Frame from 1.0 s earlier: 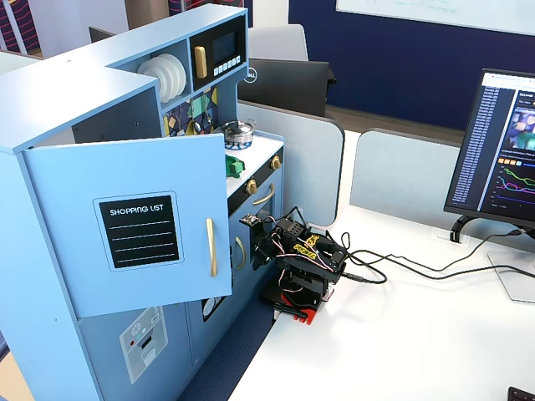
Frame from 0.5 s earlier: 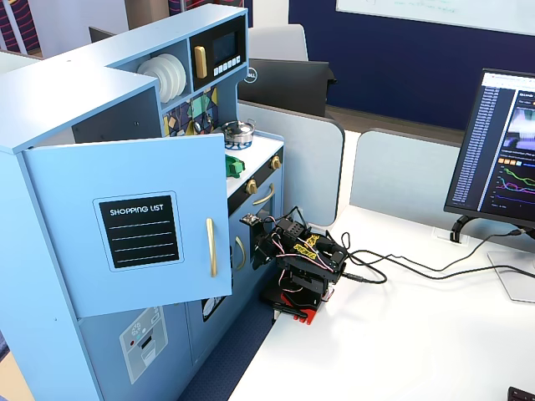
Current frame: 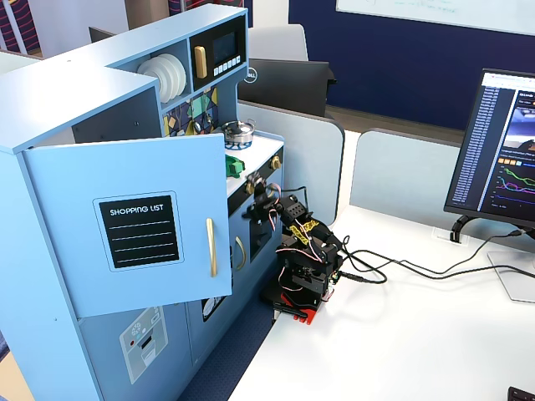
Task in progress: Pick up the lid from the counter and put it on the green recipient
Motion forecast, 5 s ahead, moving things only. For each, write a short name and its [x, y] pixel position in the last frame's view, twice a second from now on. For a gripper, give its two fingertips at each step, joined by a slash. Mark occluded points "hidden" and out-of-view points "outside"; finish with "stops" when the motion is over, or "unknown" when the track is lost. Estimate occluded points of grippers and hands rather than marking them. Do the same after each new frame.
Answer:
green lid: [222, 164] [222, 164] [222, 164] [222, 164] [220, 163] [216, 156] [210, 142] [199, 129] hidden hidden hidden
black robot gripper: [242, 217]/[244, 215] [240, 194]/[242, 191] [234, 180]/[238, 177] [225, 174]/[233, 169] [218, 172]/[227, 165] [216, 164]/[222, 159] [213, 150]/[217, 147] [205, 140]/[209, 137] [199, 154]/[203, 151] [196, 161]/[201, 158] [196, 164]/[200, 160]

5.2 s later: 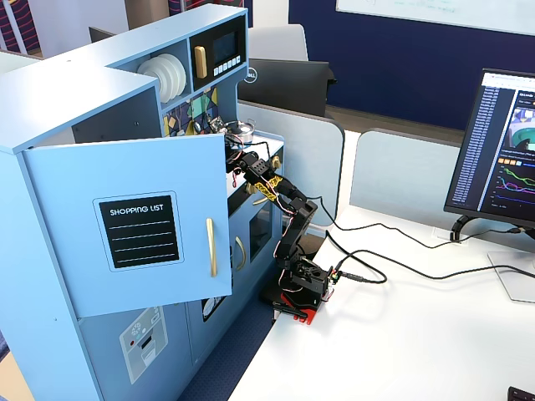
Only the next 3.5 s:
black robot gripper: [196, 164]/[200, 160] [196, 164]/[205, 156] [195, 164]/[205, 156] [196, 162]/[205, 155] [204, 156]/[212, 150] [213, 160]/[220, 155] [230, 206]/[234, 201] [247, 252]/[248, 248]

